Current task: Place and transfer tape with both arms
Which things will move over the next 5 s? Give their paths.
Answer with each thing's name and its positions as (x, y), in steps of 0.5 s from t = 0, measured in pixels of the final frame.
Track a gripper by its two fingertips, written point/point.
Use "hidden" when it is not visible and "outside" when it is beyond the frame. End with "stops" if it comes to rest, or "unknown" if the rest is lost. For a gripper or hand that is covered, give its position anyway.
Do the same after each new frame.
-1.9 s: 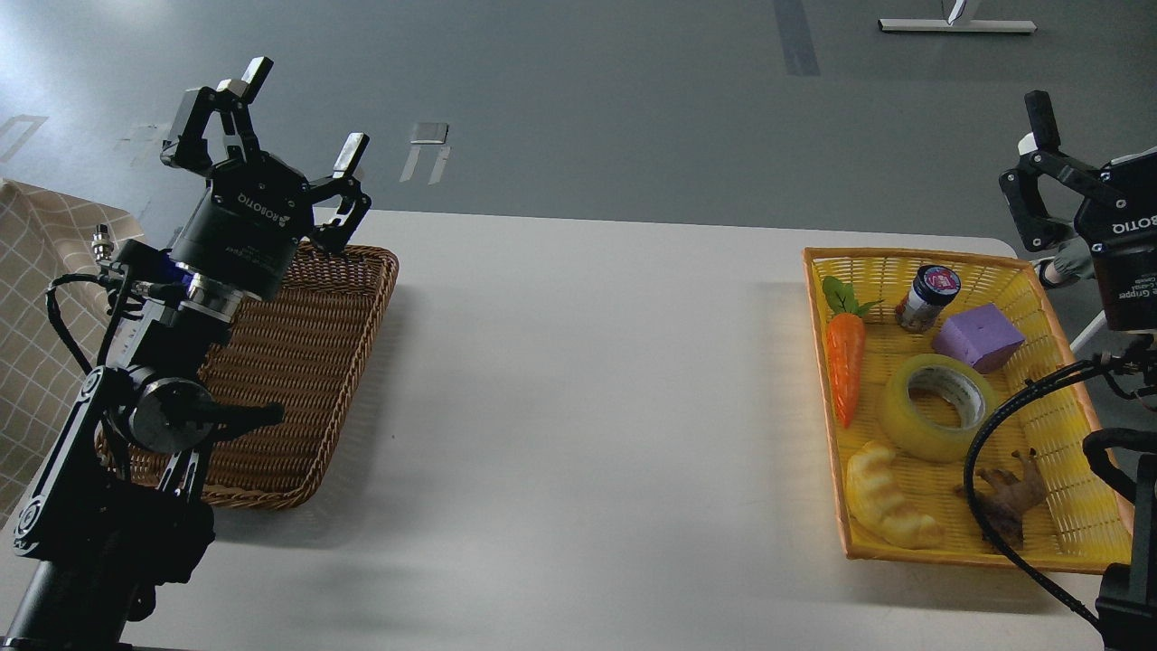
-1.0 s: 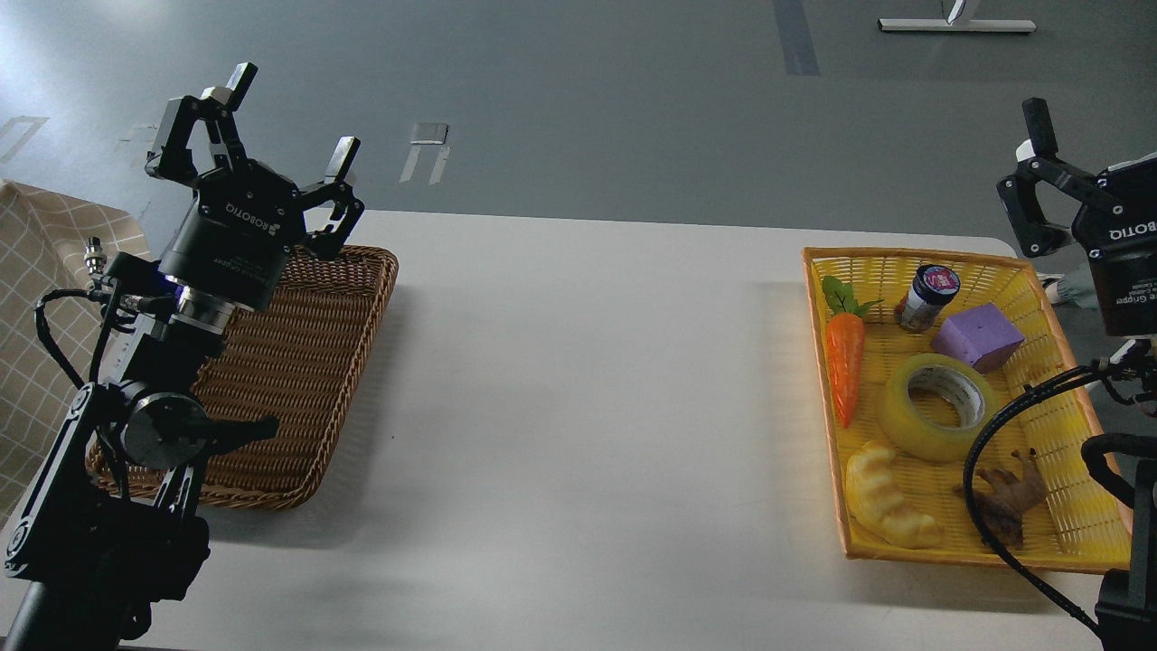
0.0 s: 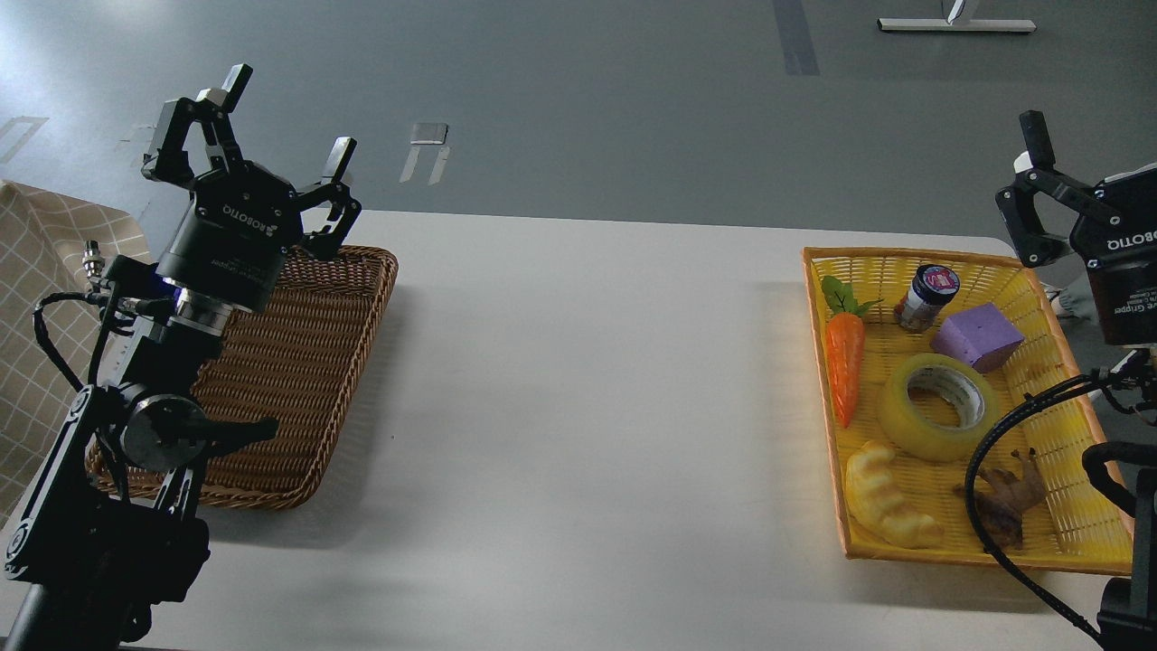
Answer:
robot's left gripper: (241, 69)/(339, 135) (240, 68)/(338, 135) (240, 73)/(338, 139) (235, 75)/(334, 140) (240, 87)/(336, 151) (235, 94)/(332, 157) (220, 95)/(319, 158) (230, 111)/(325, 172) (236, 131)/(328, 191) (238, 136)/(329, 196) (228, 147)/(318, 206)
robot's right gripper: outside/(1044, 106) outside/(1045, 105) outside/(1085, 110) outside outside outside outside (1090, 256)/outside (1034, 349)/(1123, 348) (985, 357)/(1060, 371) (991, 343)/(1067, 357)

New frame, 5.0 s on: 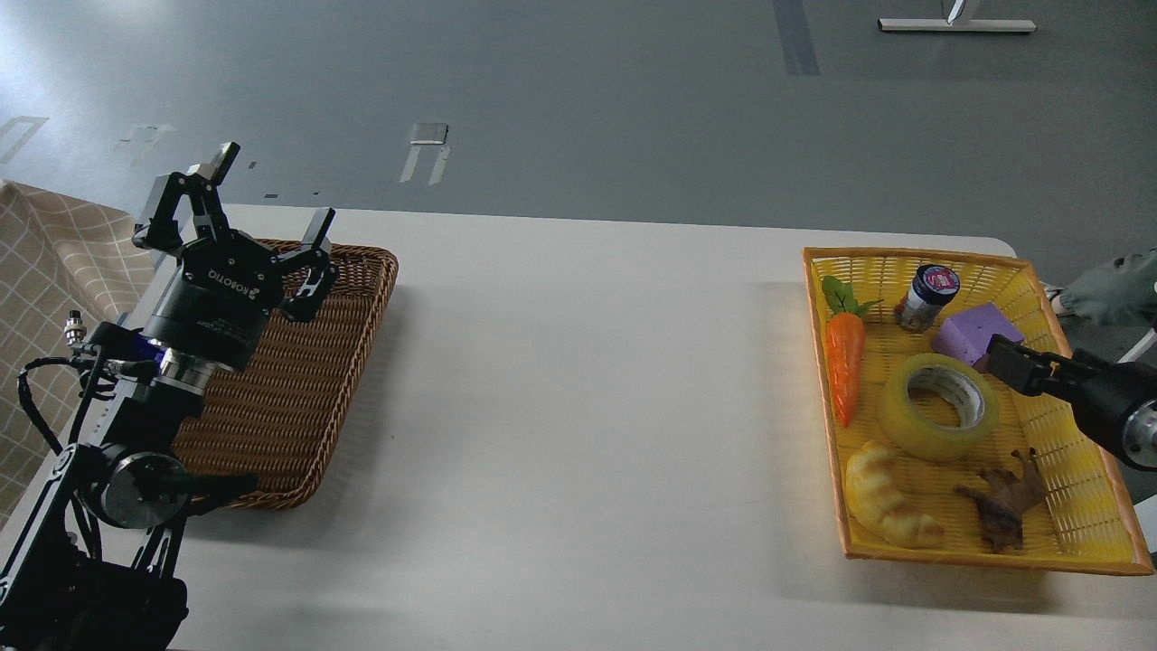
yellow tape roll: (938, 407) (938, 407) (938, 407) (938, 407) (938, 407) (938, 407) (937, 401) (935, 376) (920, 262) (848, 130) (628, 192)
robot's left gripper: (228, 147)/(318, 206) (228, 149)/(319, 207) (228, 149)/(319, 207) (228, 149)/(318, 208) (229, 154)/(318, 212) (229, 161)/(317, 218) (230, 163)/(317, 220) (232, 165)/(318, 222) (240, 169)/(325, 226) (234, 166)/(320, 224) (226, 168)/(313, 225)
robot's right gripper: (991, 343)/(1068, 357) (971, 364)/(1049, 376) (973, 387)/(1049, 400) (960, 388)/(1034, 403) (943, 392)/(1008, 405) (958, 397)/(994, 403) (964, 394)/(983, 397) (953, 380)/(972, 384) (960, 275)/(979, 280) (861, 96)/(882, 100) (614, 174)/(636, 172)

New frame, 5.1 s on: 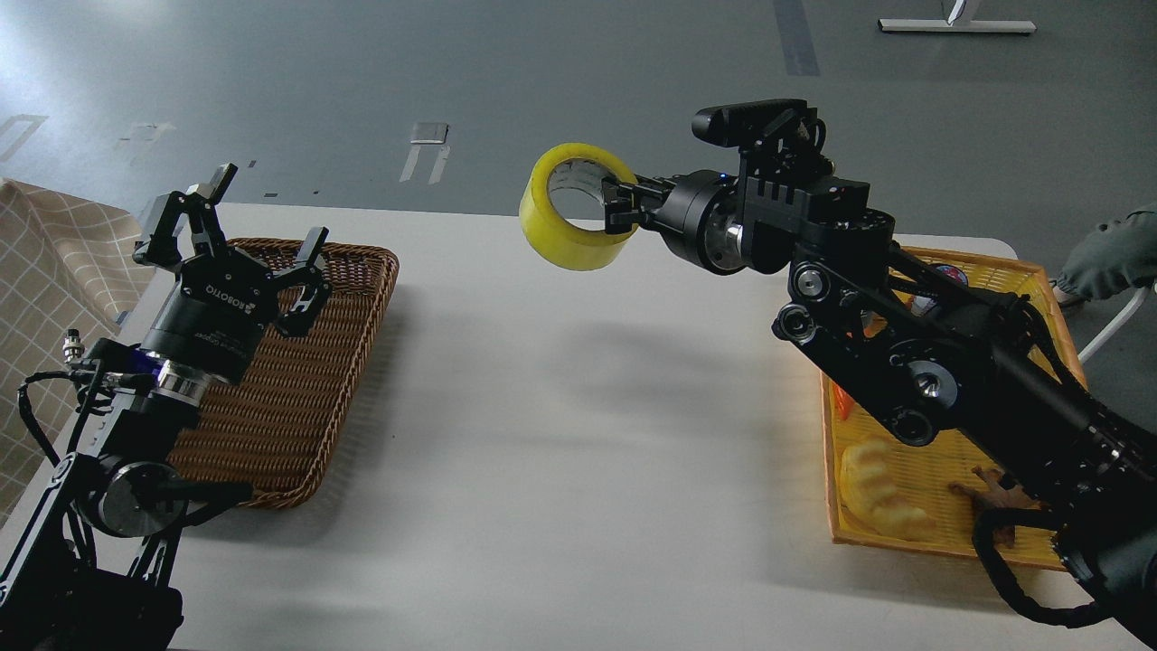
yellow tape roll: (578, 206) (571, 292) (590, 353) (613, 375) (619, 382) (625, 392) stops
robot's left gripper: (226, 168)/(312, 225) (211, 165)/(300, 221) (207, 168)/(296, 224) (204, 173)/(293, 229) (206, 176)/(294, 231) (209, 177)/(297, 232) (209, 176)/(297, 231) (205, 163)/(296, 219) (132, 63)/(252, 117) (147, 46)/(273, 100) (185, 42)/(299, 106)
robot's right gripper: (594, 204)/(618, 200) (587, 281)/(606, 274) (609, 344)/(627, 338) (632, 360)/(650, 356) (618, 388)/(684, 379) (600, 261)/(663, 278) (592, 13)/(627, 89) outside outside/(1055, 68) outside/(1036, 109) outside/(1026, 105)

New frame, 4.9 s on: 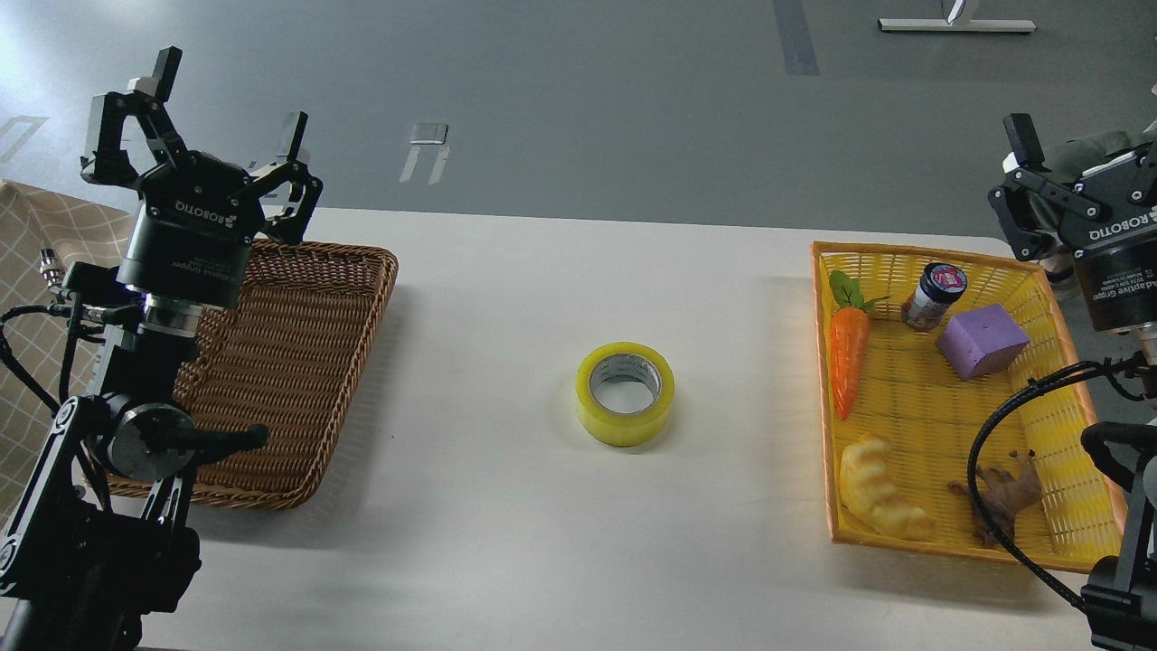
robot's left gripper: (169, 51)/(288, 110) (297, 43)/(357, 110) (541, 208)/(487, 214) (607, 295)/(540, 274) (621, 304)/(555, 287) (585, 325)/(517, 314) (623, 331)/(555, 327) (633, 336)/(564, 331) (629, 359)/(562, 354) (630, 361)/(563, 358) (611, 373)/(559, 371)
robot's right gripper: outside/(1026, 108) outside/(1014, 66) outside/(962, 79) outside/(960, 84) (1088, 6)/(958, 93) (1086, 16)/(957, 101) (1077, 38)/(953, 120) (1078, 34)/(953, 116) (1075, 41)/(952, 123) (1069, 51)/(949, 132) (1067, 57)/(948, 136)

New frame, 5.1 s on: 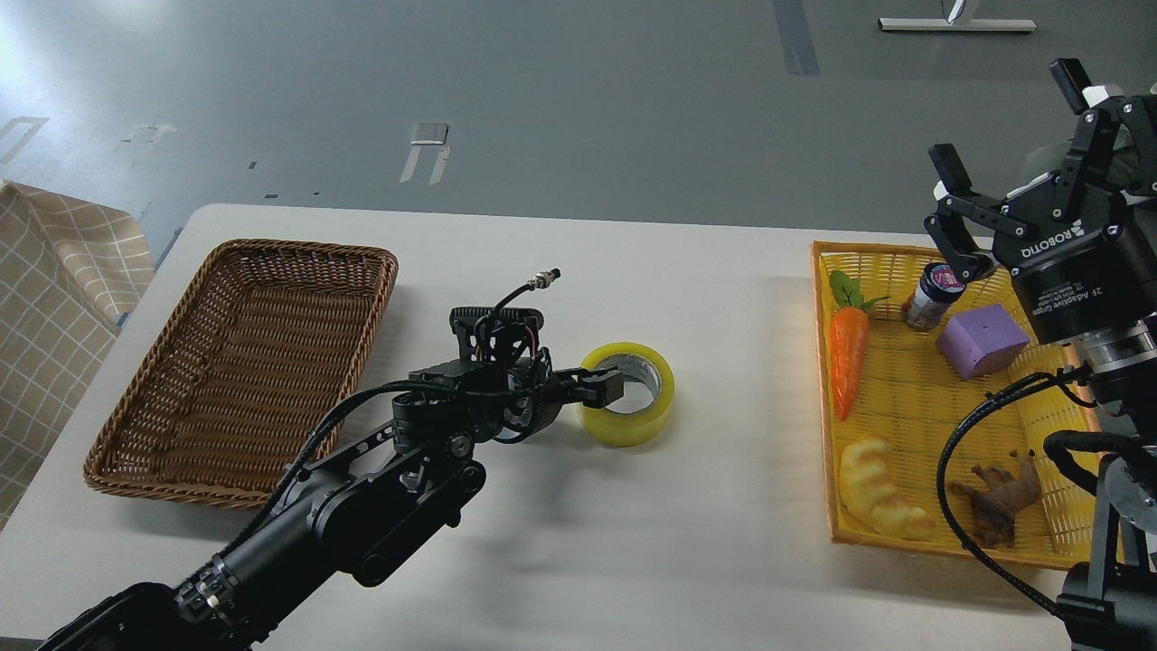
yellow tape roll: (625, 392) (627, 394) (636, 382) (645, 362) (540, 279) (393, 219) (297, 275) (242, 340) (259, 355) (272, 368) (273, 369)
robot's left gripper: (607, 371)/(565, 368) (614, 378)/(591, 374) (608, 362)/(600, 361) (612, 335)/(608, 334) (552, 193)/(550, 193) (340, 153)/(340, 153) (242, 247)/(242, 247) (196, 325)/(196, 325) (220, 342)/(218, 342) (246, 326)/(183, 338) outside/(209, 78)
robot's right gripper: (1065, 60)/(947, 139) (1063, 65)/(946, 144) (1058, 75)/(943, 152) (1054, 85)/(942, 161) (1057, 77)/(943, 155) (1054, 79)/(942, 156) (1047, 87)/(939, 162) (1035, 91)/(929, 166) (1022, 95)/(922, 171) (999, 100)/(904, 175) (989, 84)/(894, 162)

